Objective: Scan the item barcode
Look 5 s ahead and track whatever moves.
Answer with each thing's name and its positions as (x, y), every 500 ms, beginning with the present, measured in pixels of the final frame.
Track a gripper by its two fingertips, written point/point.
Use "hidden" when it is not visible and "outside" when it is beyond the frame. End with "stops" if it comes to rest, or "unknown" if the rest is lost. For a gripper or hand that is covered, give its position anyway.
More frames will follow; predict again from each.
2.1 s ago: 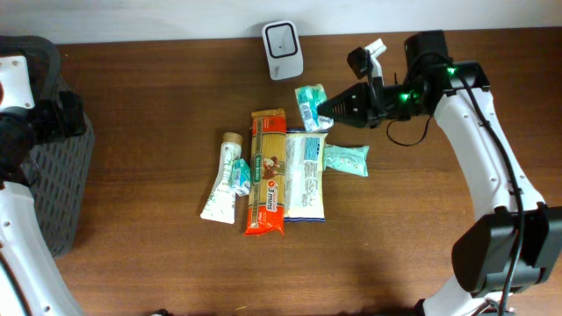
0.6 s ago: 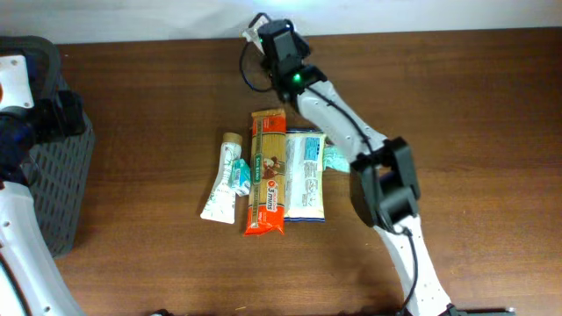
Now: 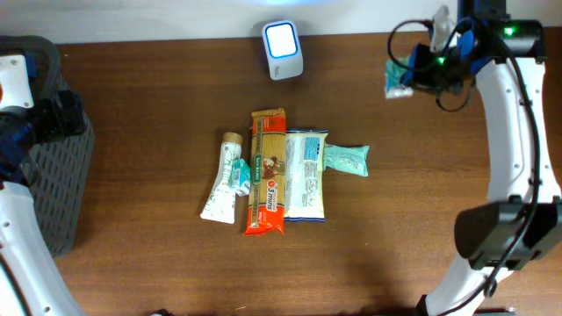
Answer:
small teal tissue pack: (399, 78) (405, 140) (411, 154) stops
teal wipes pouch: (346, 160) (346, 160) (346, 160) (346, 160) (346, 160) (357, 163) (362, 163) stops
robot's right gripper: (402, 82)/(402, 82) (409, 141)/(409, 141) (411, 140)/(426, 149) (341, 129)/(341, 129) (333, 152)/(333, 152) (350, 141)/(361, 139) (378, 170)/(389, 171) (361, 134)/(372, 134) (374, 161)/(385, 161) (367, 139)/(385, 141) (352, 167)/(372, 170)

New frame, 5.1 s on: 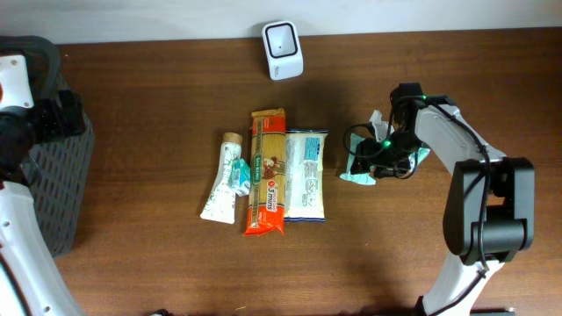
teal wipes pouch: (361, 160) (361, 160) (355, 161) (352, 156) (341, 143) (325, 114) hidden (283, 5) hidden hidden (394, 151)
robot's right gripper: (352, 172)/(372, 175) (364, 143)/(389, 148) (359, 144)/(370, 147) (359, 154)/(359, 154) (340, 119)/(341, 119) (340, 116)/(340, 116) (296, 5)/(296, 5) (286, 5)/(286, 5) (267, 11)/(267, 11) (307, 66)/(308, 65) (386, 130)/(387, 130)

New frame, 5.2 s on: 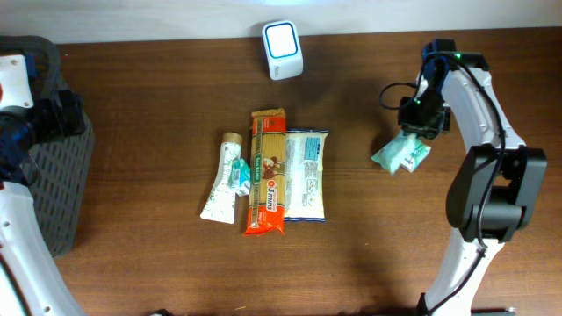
pale yellow bag with blue edges: (305, 176) (305, 176) (305, 176) (303, 175) (313, 169) (316, 162) (314, 83) (289, 72) (290, 22) (277, 19) (271, 13)
robot's right gripper: (404, 133)/(411, 135) (397, 109)/(411, 113) (309, 162)/(333, 163) (303, 183)/(304, 183) (322, 172)/(323, 171) (325, 165)/(326, 164) (325, 96)/(325, 96) (297, 84)/(298, 84) outside (282, 15)/(282, 15) (300, 29)/(300, 29)

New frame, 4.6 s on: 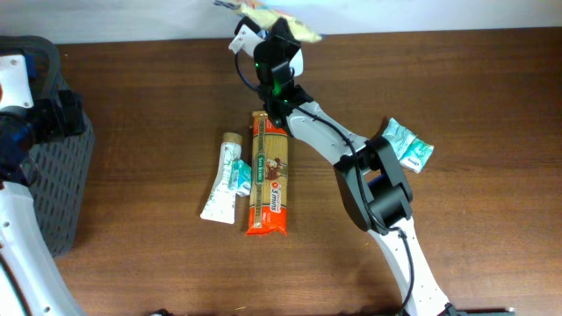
pale yellow bag with blue edges: (274, 21) (270, 11) (419, 112) (418, 133) (427, 132) stops
orange spaghetti packet: (269, 173) (269, 173) (269, 173) (269, 173) (269, 173) (265, 175) (272, 177) (297, 178) (317, 178) (316, 179) (313, 181)
robot's right gripper: (280, 21)/(280, 21) (318, 46)/(318, 46) (430, 121)/(430, 121) (432, 123)/(444, 131) (297, 143)/(317, 145) (274, 164)/(286, 166) (286, 172)/(287, 172) (332, 160)/(337, 159) (282, 165)/(309, 158) (323, 161)/(324, 161) (293, 179)/(308, 175)

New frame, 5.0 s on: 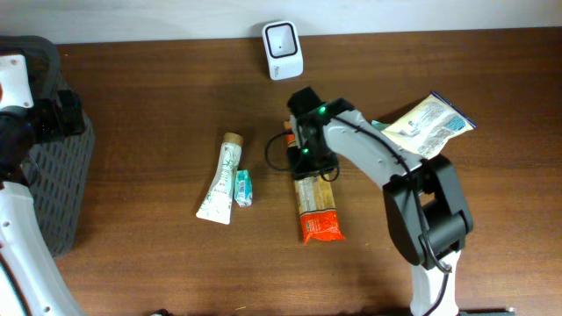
orange spaghetti packet: (313, 181) (299, 185) (299, 185) (299, 184) (326, 167) (306, 171) (304, 172) (297, 175) (284, 182) (284, 181) (288, 152)
robot's right gripper: (293, 179)/(308, 175) (305, 150)/(327, 145) (319, 192)/(336, 189) (307, 200)/(313, 199) (319, 187)/(320, 187) (301, 192)/(321, 179) (301, 167)/(329, 158) (299, 194)/(320, 185) (295, 198)/(316, 186) (286, 209)/(307, 197) (292, 189)/(295, 189)

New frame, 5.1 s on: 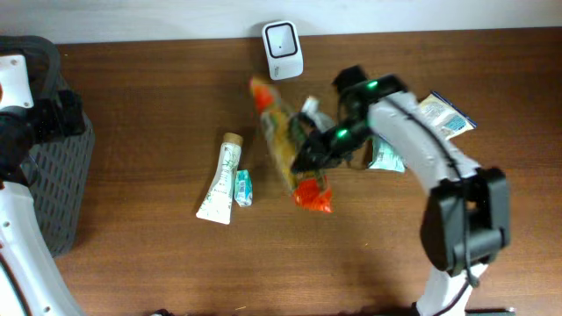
teal wipes pouch: (387, 147) (387, 147) (387, 147) (387, 147) (392, 147) (400, 148) (407, 148) stops
pale yellow bag with blue edges: (427, 132) (427, 132) (427, 132) (427, 132) (430, 131) (435, 130) (443, 130) (450, 131) stops
orange spaghetti packet: (289, 145) (335, 88) (323, 53) (302, 36) (323, 78) (355, 127) (375, 157) stops
small teal tissue pack: (243, 188) (243, 188) (243, 188) (243, 188) (243, 188) (243, 188) (243, 188) (243, 188) (249, 190) (264, 195) (288, 179)
robot's right gripper: (295, 170)/(297, 170) (331, 120)/(331, 120) (324, 78)/(327, 77) (318, 62)/(320, 60) (319, 80)/(321, 77) (361, 149)/(364, 149) (371, 175)/(394, 177) (269, 146)/(287, 145) (236, 185)/(251, 184) (263, 188)/(263, 188) (280, 180)/(296, 168)

